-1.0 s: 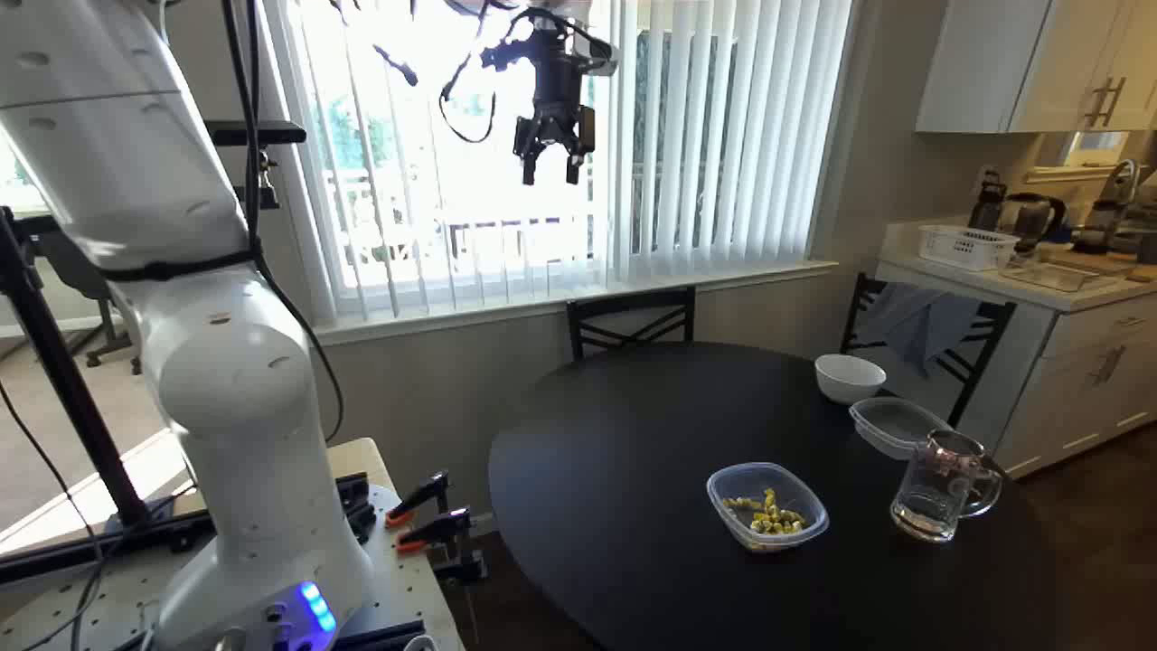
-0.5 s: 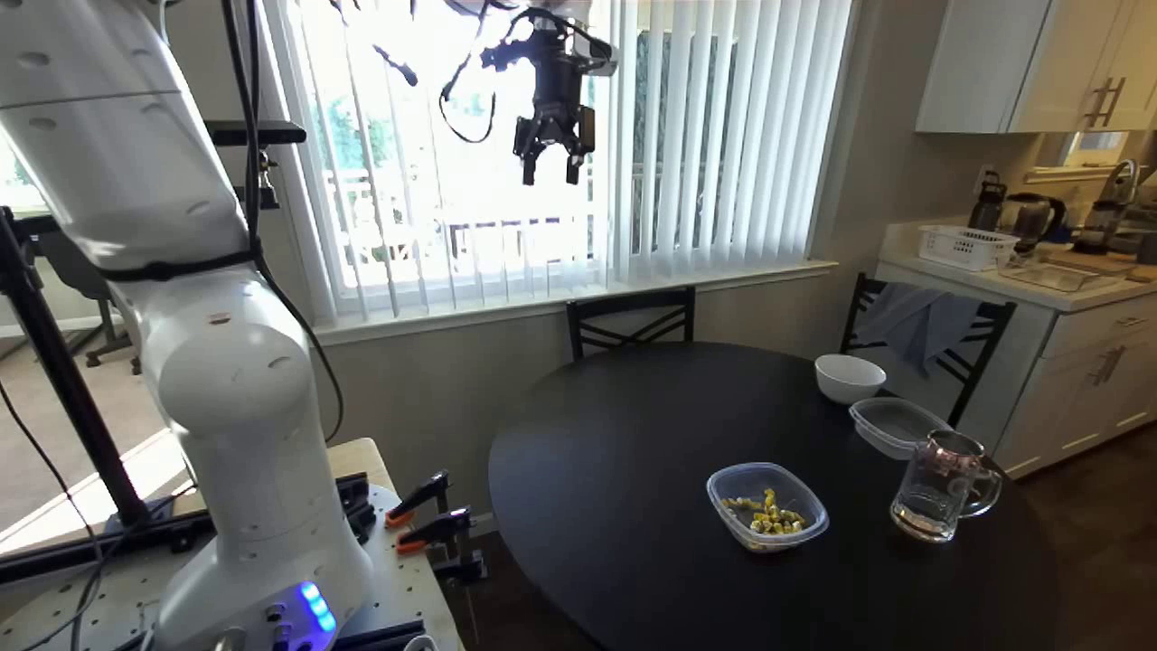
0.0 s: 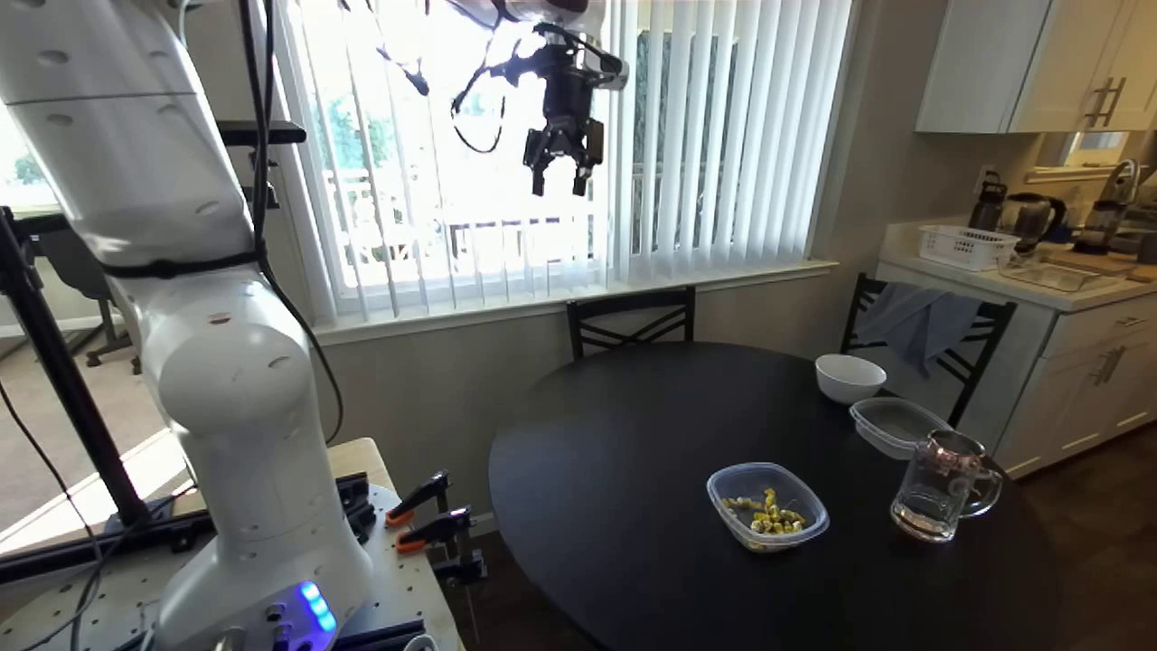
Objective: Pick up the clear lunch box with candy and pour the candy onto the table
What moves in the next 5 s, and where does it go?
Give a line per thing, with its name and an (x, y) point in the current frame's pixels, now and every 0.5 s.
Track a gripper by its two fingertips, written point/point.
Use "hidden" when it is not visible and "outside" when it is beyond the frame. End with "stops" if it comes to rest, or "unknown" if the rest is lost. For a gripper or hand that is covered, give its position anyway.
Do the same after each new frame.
clear plastic lunch box with candy: (767, 506) (767, 506) (767, 506) (767, 506) (767, 506) (767, 506) (767, 505) (771, 501) (780, 509) (786, 523) (784, 527)
gripper: (579, 196)/(541, 197) (656, 284)/(629, 280) (707, 369)/(687, 371) (712, 400)/(694, 404) (724, 399)/(705, 399) (777, 437)/(757, 426) (774, 475)/(753, 458) (758, 499)/(737, 482) (759, 496)/(735, 476) (758, 492)/(738, 476) (755, 495)/(748, 488)

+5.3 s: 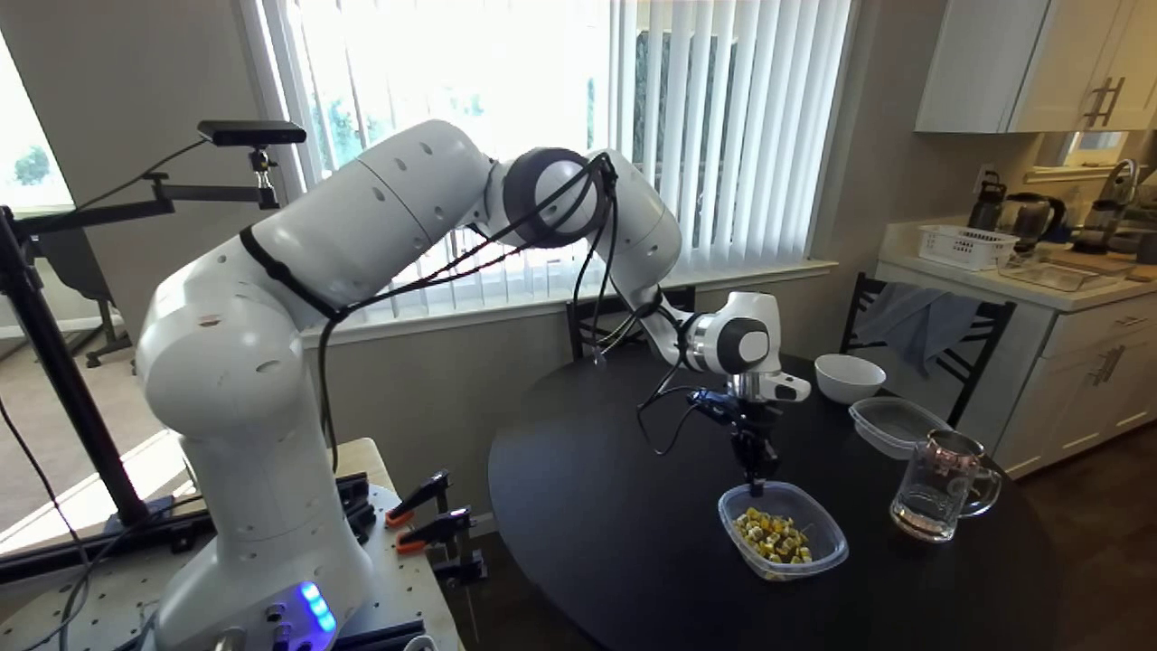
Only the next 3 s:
clear plastic lunch box with candy: (783, 530) (733, 485) (685, 451) (636, 437) (618, 431) (615, 427) (612, 422)
gold-wrapped candies: (774, 539) (726, 496) (682, 463) (632, 452) (615, 449) stops
gripper: (757, 496)/(755, 494) (719, 451)/(717, 450) (673, 409)/(671, 406) (636, 396)/(633, 393) (613, 384)/(611, 381) stops

